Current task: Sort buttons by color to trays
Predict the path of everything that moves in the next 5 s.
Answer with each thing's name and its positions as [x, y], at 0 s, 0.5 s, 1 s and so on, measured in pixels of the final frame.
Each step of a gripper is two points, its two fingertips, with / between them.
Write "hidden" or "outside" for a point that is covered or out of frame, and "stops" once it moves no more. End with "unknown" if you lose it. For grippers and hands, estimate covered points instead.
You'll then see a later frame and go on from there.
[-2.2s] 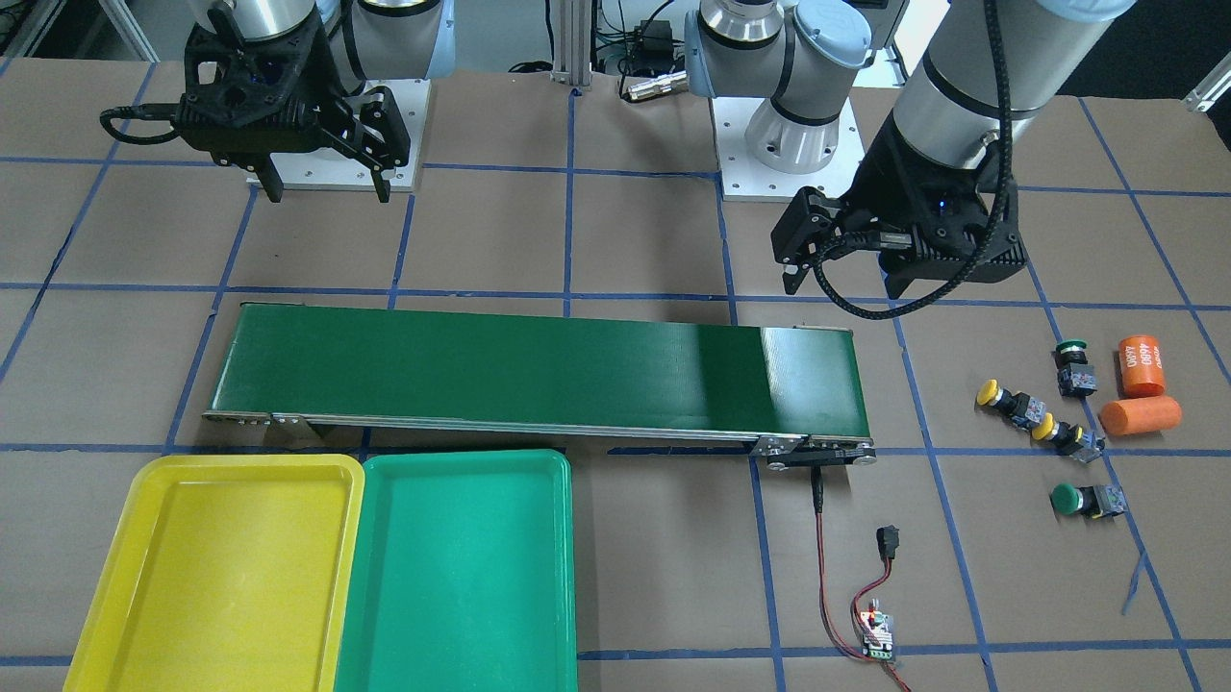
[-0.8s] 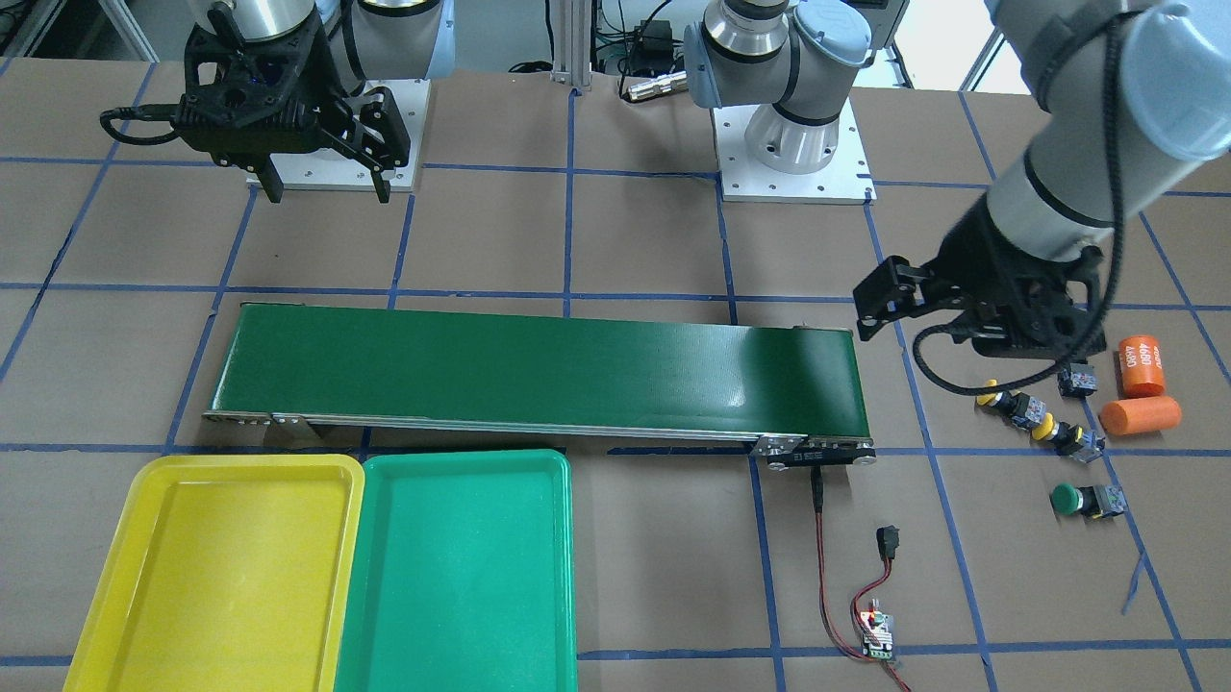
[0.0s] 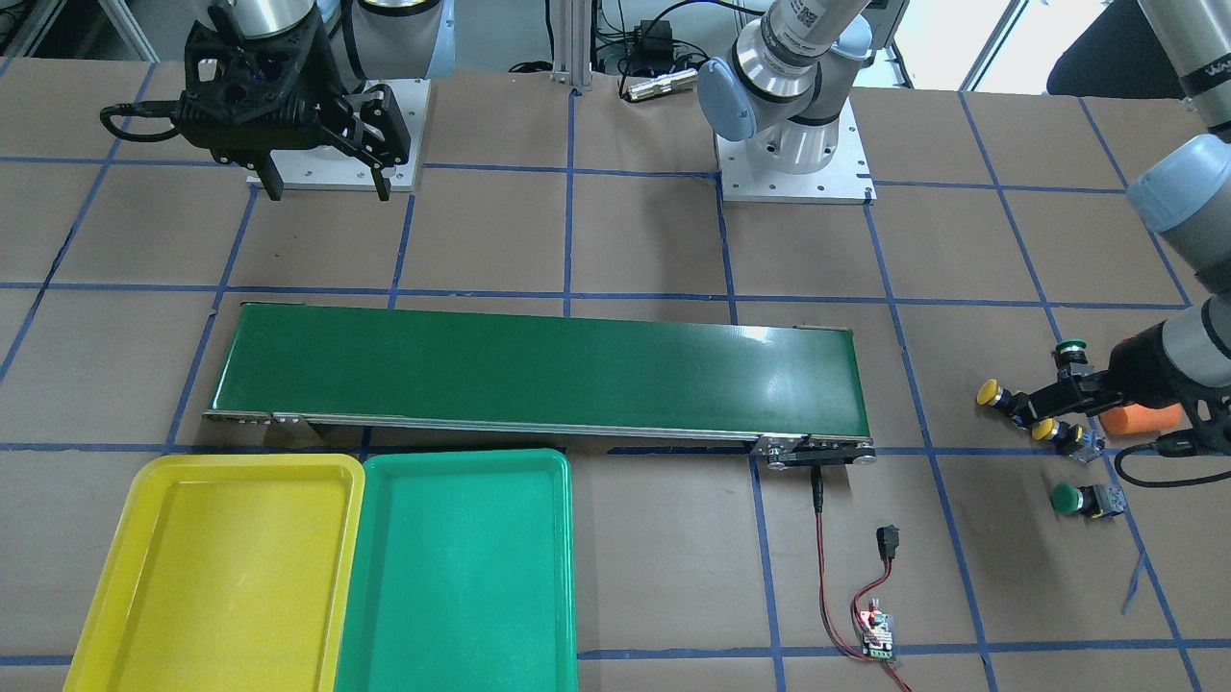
yellow push button: [1012, 404] [1012, 404] [1012, 404] [1012, 403] [1007, 397] [969, 381] [926, 368] [866, 366] [809, 363] [795, 366] [781, 368]
robot's left gripper: [1080, 409]/[1022, 417] [1061, 403]/[1008, 416] [1061, 402]/[1012, 418] [1045, 399]/[1000, 417] [1030, 402]/[997, 414] [1021, 388]/[999, 396] [926, 372]/[901, 382] [846, 364]/[825, 382] [824, 358]/[806, 378] [829, 355]/[798, 389] [910, 358]/[858, 392]
robot's right gripper: [379, 195]/[281, 195] [379, 195]/[281, 194] [379, 195]/[281, 195] [379, 195]/[281, 195] [379, 195]/[281, 194] [379, 195]/[281, 195] [379, 195]/[281, 195] [379, 195]/[281, 195] [379, 196]/[281, 195] [362, 203]/[262, 201] [341, 209]/[241, 203]

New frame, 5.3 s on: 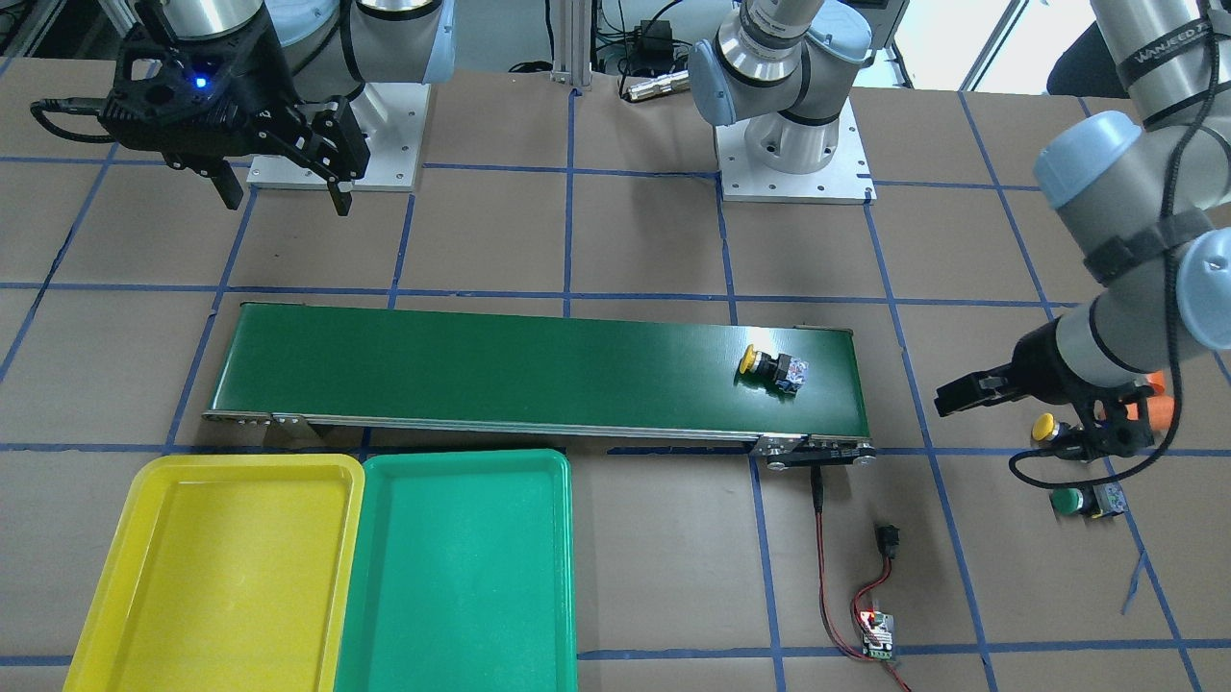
yellow push button: [771, 369] [760, 368] [748, 367] [735, 367] [722, 367] [709, 366] [696, 365] [684, 365] [672, 364] [660, 363] [647, 362]
orange cylinder: [1141, 415] [1141, 415] [1141, 415] [1141, 415] [1124, 409] [1100, 400] [1077, 391] [973, 376] [834, 359] [794, 363] [782, 372]
robot's left gripper: [999, 392]/[935, 407] [1112, 435]/[1042, 421] [1187, 413]/[1122, 381] [1185, 425]/[1127, 386] [1162, 434]/[1112, 396] [1144, 425]/[1116, 402] [1127, 410]/[1098, 380] [951, 386]/[932, 350] [828, 379]/[817, 345] [811, 381]/[799, 338] [891, 385]/[856, 324]
robot's right gripper: [340, 209]/[240, 203] [342, 208]/[242, 206] [345, 203]/[244, 206] [347, 201]/[247, 209] [357, 198]/[266, 222] [362, 211]/[290, 253] [369, 231]/[314, 278] [359, 266]/[323, 320] [352, 283]/[320, 341] [368, 282]/[342, 340] [369, 290]/[349, 349]

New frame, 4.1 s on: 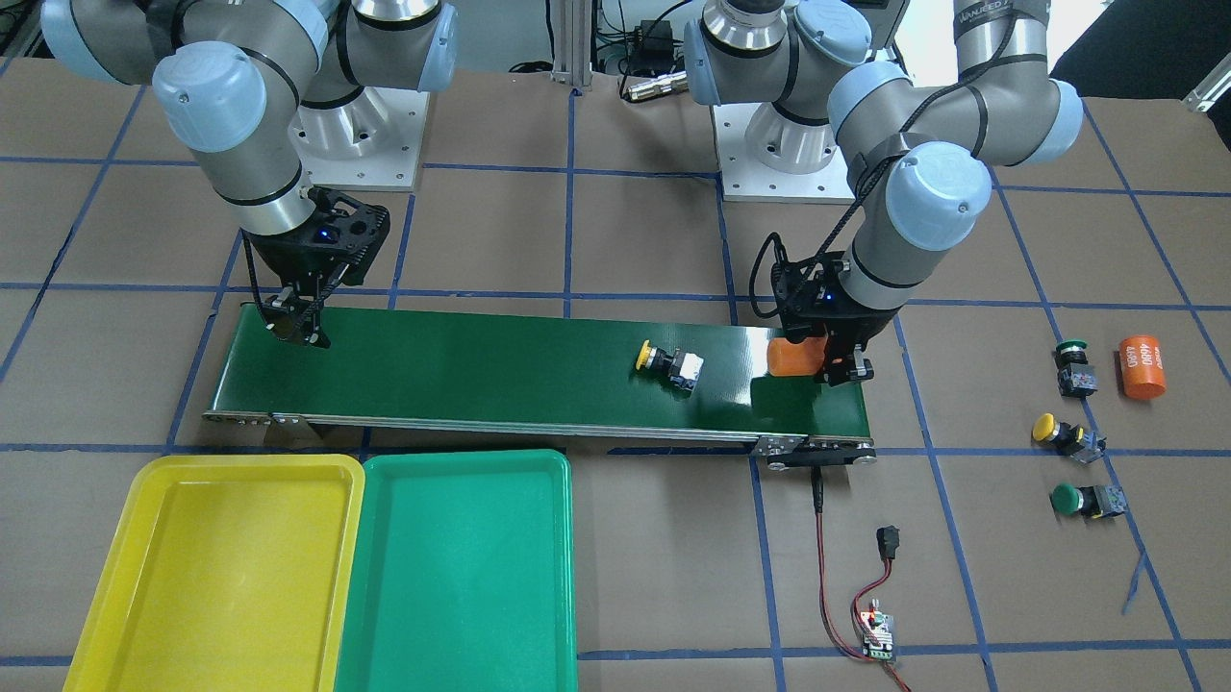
yellow push button: [669, 363] [657, 363] [644, 362] [632, 361] [618, 361] [606, 361] [594, 360] [581, 359] [568, 359] [556, 358] [542, 358]
orange cylinder: [804, 356] [791, 365] [779, 374] [766, 377] [753, 373] [740, 371] [728, 371] [715, 370] [702, 369] [691, 369] [677, 368]
green push button: [1089, 500] [1089, 500] [1089, 500] [1089, 500] [1089, 500] [1089, 500] [1089, 500] [1091, 504] [1083, 501] [1031, 472] [923, 429]
robot's left gripper: [818, 378]/[809, 344] [815, 384]/[800, 334] [935, 387]/[892, 325] [1052, 454]/[999, 388] [1101, 522]/[1045, 457] [1107, 548]/[1058, 485] [1119, 537]/[1072, 477] [1105, 533]/[1061, 478] [1100, 517]/[1079, 491] [1013, 476]/[994, 446] [838, 404]/[828, 375]
robot's right gripper: [353, 283]/[323, 341] [370, 283]/[346, 341] [368, 294]/[351, 353] [367, 301]/[355, 361] stops

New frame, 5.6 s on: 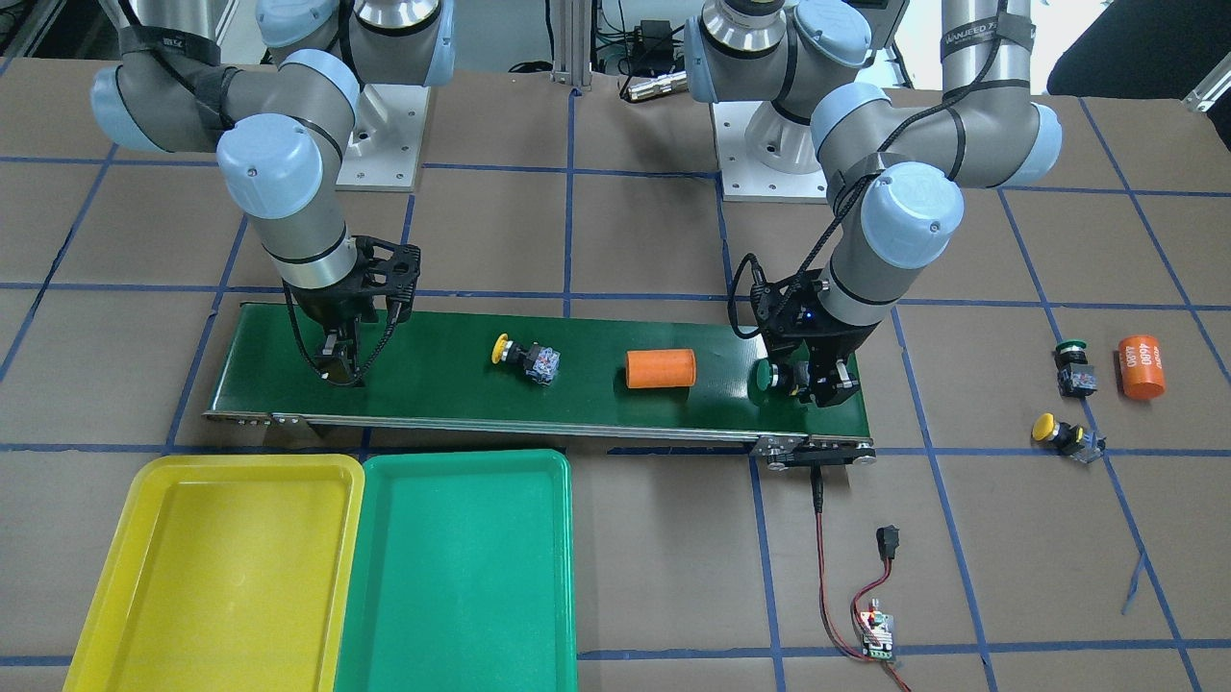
yellow push button: [525, 358] [512, 357] [499, 356] [486, 356] [473, 355] [459, 355] [445, 354] [431, 354] [418, 354] [404, 353] [391, 352]
orange cylinder: [660, 367] [647, 367] [633, 367] [621, 366] [607, 365] [593, 365] [579, 365] [566, 365] [553, 364] [539, 363] [525, 363]
green push button: [791, 377] [778, 377] [766, 377] [752, 377] [738, 376] [724, 376] [710, 375] [697, 375] [685, 375] [672, 374] [660, 373]
yellow push button: [1068, 436] [1068, 436] [1068, 436] [1068, 436] [1066, 438] [1061, 441] [1057, 445] [992, 425] [901, 396] [818, 374] [770, 377]
robot's left gripper: [804, 396]/[788, 352] [848, 394]/[818, 333] [1025, 411]/[982, 349] [1110, 445]/[1064, 385] [1089, 459]/[1049, 401] [1082, 465]/[1045, 409] [1062, 451]/[1047, 428] [1052, 450]/[1037, 427] [927, 421]/[918, 397] [837, 386]/[830, 363] [803, 389]/[796, 352]

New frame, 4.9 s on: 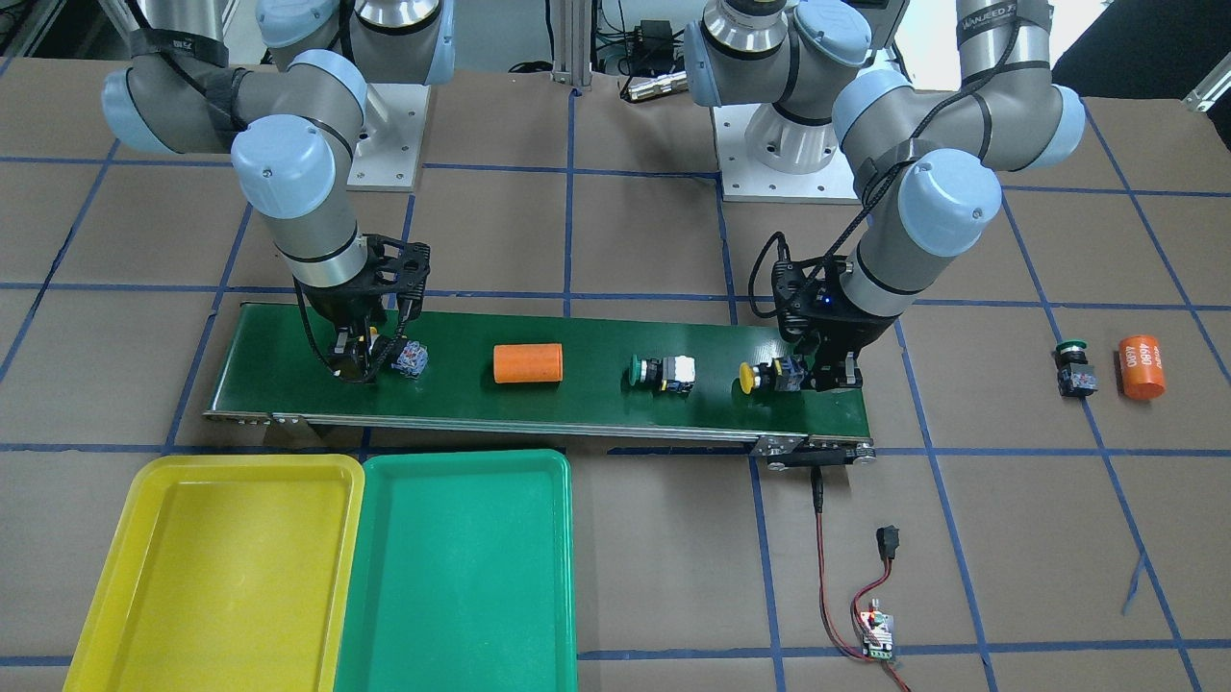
yellow push button: [392, 352] [382, 352] [362, 368] [305, 411] [239, 460] [191, 508] [179, 544] stops
orange cylinder: [527, 363] [513, 362] [501, 361] [486, 361] [471, 360] [457, 359] [443, 359] [428, 359] [413, 358] [399, 357] [386, 357]
green push button: [662, 373] [648, 373] [635, 371] [621, 370] [607, 370] [593, 369] [579, 369] [564, 368] [550, 368] [535, 367] [521, 366]
yellow push button: [771, 377] [759, 377] [747, 377] [733, 376] [719, 375] [705, 375] [691, 375] [677, 374] [663, 373] [648, 373] [634, 372]
green push button: [1073, 367] [1073, 367] [1073, 367] [1073, 367] [1073, 367] [1073, 367] [1074, 368] [1075, 369] [1076, 370] [1029, 371] [934, 372]
robot's left gripper: [805, 384]/[799, 353] [820, 395]/[800, 334] [959, 385]/[918, 325] [1070, 396]/[1009, 348] [1099, 404]/[1036, 370] [1099, 395]/[1039, 373] [1095, 383]/[1038, 368] [1082, 377]/[1040, 367] [1085, 378]/[1058, 373] [1061, 389]/[1033, 382] [922, 396]/[892, 390]
robot's right gripper: [377, 319]/[366, 376] [373, 330]/[365, 371] [355, 352]/[350, 373] [287, 416]/[278, 441] [177, 452]/[166, 480] [166, 444]/[147, 490] [181, 411]/[152, 486] [236, 354]/[219, 422] [302, 318]/[295, 379] [342, 318]/[331, 378] [351, 318]/[338, 378]

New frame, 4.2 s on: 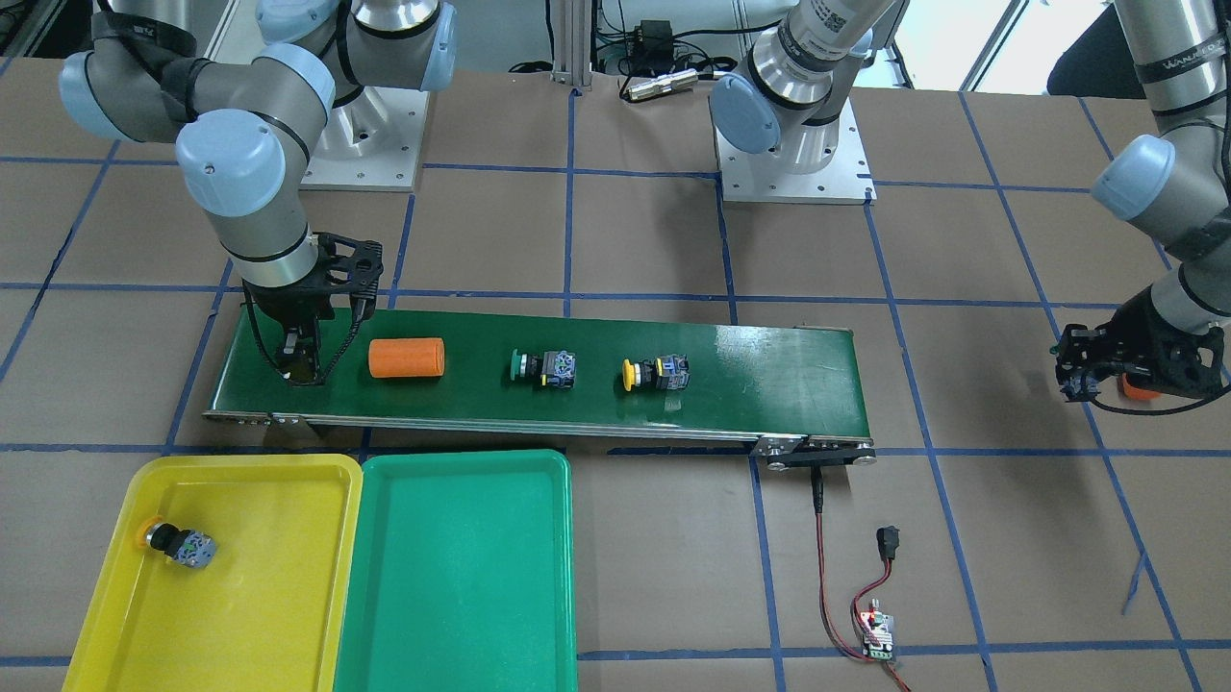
orange cylinder: [406, 358] [392, 357] [379, 356] [366, 356] [348, 354] [331, 353] [315, 353] [298, 352] [284, 350] [270, 349] [257, 349]
green push button: [542, 367] [528, 367] [514, 366] [500, 365] [485, 364] [470, 363] [455, 363] [440, 363] [426, 362] [413, 361] [399, 361]
yellow push button: [656, 373] [641, 372] [627, 372] [612, 371] [598, 370] [583, 369] [569, 369] [554, 369] [540, 368] [526, 367] [512, 366]
green push button: [1077, 371] [982, 372] [887, 372] [792, 373] [773, 373] [757, 373] [743, 373] [729, 373] [716, 371] [703, 371] [689, 371]
orange cylinder with white print: [1141, 365] [1141, 365] [1141, 365] [1141, 365] [1141, 365] [1141, 365] [1141, 365] [1141, 365] [1137, 365] [1066, 382] [975, 404]
robot's left gripper: [1083, 381]/[1056, 376] [1007, 402]/[978, 395] [856, 382]/[827, 377] [804, 375]/[772, 372] [862, 371]/[794, 365] [1056, 385]/[988, 379] [1167, 379]/[1102, 364] [1176, 376]/[1115, 360] [1153, 381]/[1105, 369] [1137, 373]/[1105, 364] [1063, 430]/[1026, 420]
robot's right gripper: [324, 318]/[315, 378] [350, 318]/[337, 378] stops

